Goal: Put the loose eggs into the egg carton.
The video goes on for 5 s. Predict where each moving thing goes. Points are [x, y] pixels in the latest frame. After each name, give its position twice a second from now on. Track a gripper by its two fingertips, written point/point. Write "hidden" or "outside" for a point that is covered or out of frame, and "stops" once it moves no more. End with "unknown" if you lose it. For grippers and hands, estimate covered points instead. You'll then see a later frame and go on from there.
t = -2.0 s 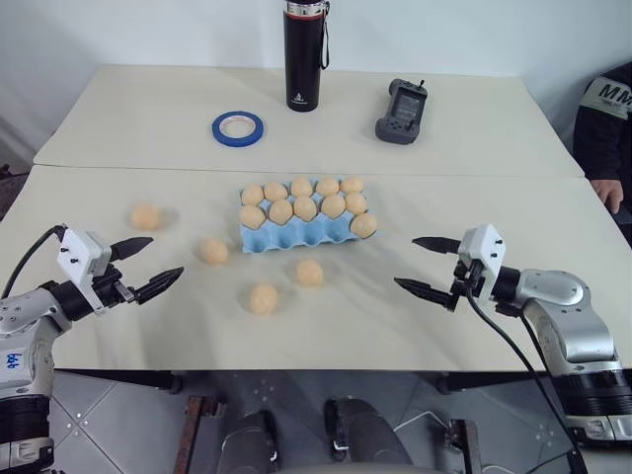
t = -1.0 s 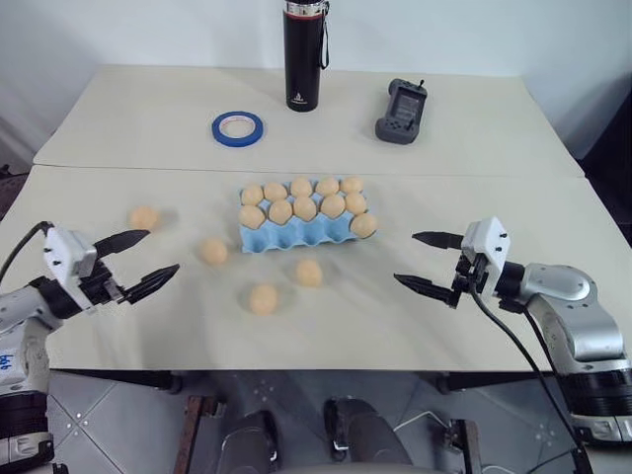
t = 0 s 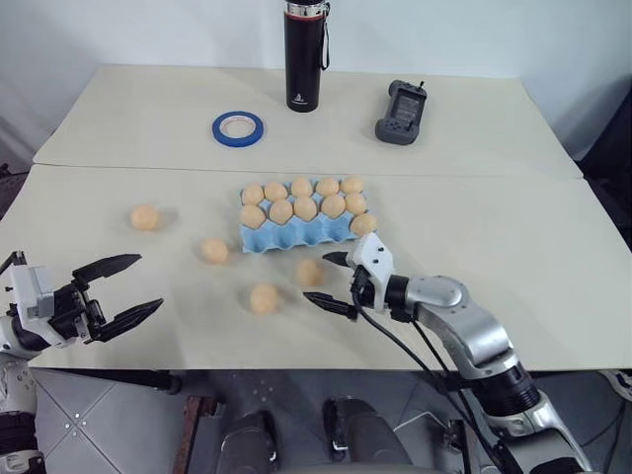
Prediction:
brown egg: [309, 273] [309, 273] [315, 246] [327, 209] [331, 219] [335, 226] [336, 226] [338, 226] [340, 226] [344, 226] [347, 226]
brown egg: [264, 299] [263, 299] [262, 299] [262, 299] [262, 300] [262, 300] [264, 299] [266, 299] [270, 290] [290, 249] [311, 221]
brown egg: [214, 251] [214, 251] [212, 252] [212, 252] [210, 252] [211, 252] [214, 251] [217, 250] [219, 250] [225, 249] [228, 248]
brown egg: [144, 218] [143, 218] [142, 218] [142, 218] [140, 219] [141, 219] [144, 218] [147, 218] [150, 217] [155, 215] [158, 213]
left gripper: [142, 256]/[164, 299] [155, 265]/[172, 311] [162, 261]/[178, 308] [165, 260]/[180, 305] [163, 254]/[179, 299] [159, 250]/[177, 294] [198, 258]/[221, 297] [236, 266]/[266, 299] [267, 266]/[297, 294] [288, 231]/[313, 249] [311, 203]/[334, 218]
right gripper: [322, 257]/[302, 292] [311, 258]/[293, 286] [316, 232]/[300, 251] [332, 198]/[315, 221] [345, 214]/[330, 250] [362, 249]/[353, 296] [374, 255]/[367, 303] [385, 262]/[382, 310] [392, 263]/[390, 312] [393, 260]/[389, 308] [396, 258]/[389, 305]

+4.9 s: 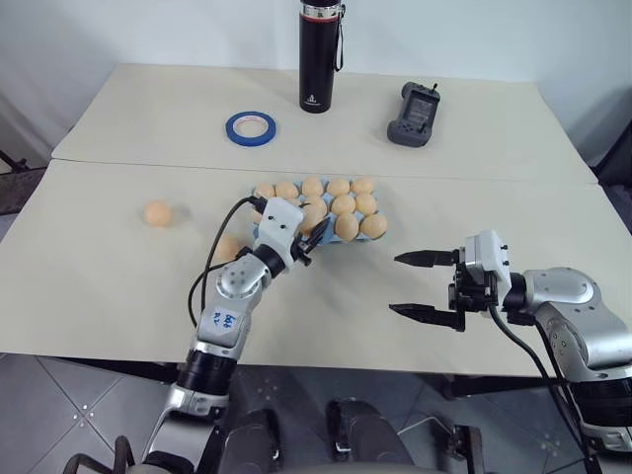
brown egg: [347, 226] [347, 226] [346, 226] [346, 226] [345, 226] [345, 226] [345, 226] [366, 221] [379, 217] stops
brown egg: [309, 219] [317, 227] [318, 230] [318, 230] [317, 230] [317, 230] [317, 230] [343, 228] [358, 227] stops
brown egg: [228, 248] [229, 247] hidden [226, 247] [225, 247] [224, 250] [232, 251] [256, 242] [281, 233] [322, 219] [327, 226]
blue egg carton: [316, 215] [317, 215] [315, 215] [316, 215] [314, 215] [314, 215] [314, 215] [332, 215] [343, 214] stops
left gripper: [308, 204]/[330, 217] [322, 196]/[352, 221] [295, 219]/[328, 250] [231, 242]/[266, 271] [177, 236]/[217, 261] [206, 230]/[241, 249] [224, 239]/[252, 251] [248, 229]/[276, 242] [273, 220]/[303, 234] [307, 209]/[338, 224] [279, 229]/[311, 249]
right gripper: [394, 259]/[388, 305] [402, 257]/[393, 302] [405, 256]/[396, 302] [405, 255]/[396, 299] [402, 252]/[394, 295] [401, 257]/[393, 299] [402, 257]/[393, 300] [406, 256]/[395, 299] stops

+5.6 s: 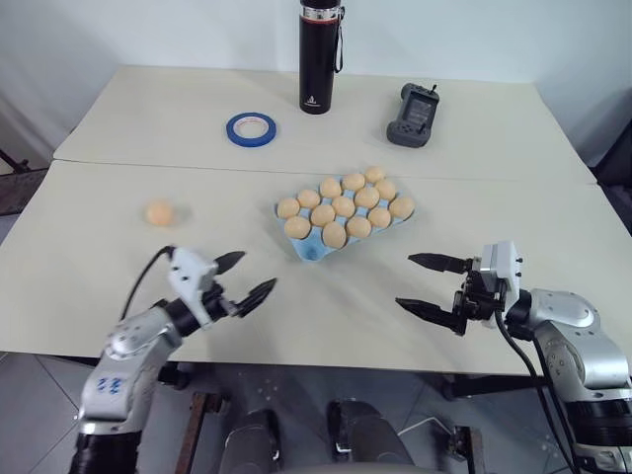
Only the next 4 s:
brown egg: [159, 213] [160, 213] [155, 213] [154, 214] [191, 219] [248, 224] [305, 230] [314, 243] [308, 246]
left gripper: [246, 253]/[278, 278] [137, 251]/[180, 264] [123, 203]/[166, 210] [138, 203]/[177, 206] [183, 209]/[210, 216] [246, 211]/[266, 228] [309, 214]/[322, 240] [319, 202]/[332, 236] [253, 230]/[269, 263]
right gripper: [407, 258]/[395, 299] [401, 253]/[391, 294] [396, 250]/[386, 292] [397, 251]/[386, 292] [400, 252]/[388, 293] [404, 254]/[391, 295] [409, 256]/[394, 297] [414, 242]/[397, 283] [412, 230]/[396, 272]

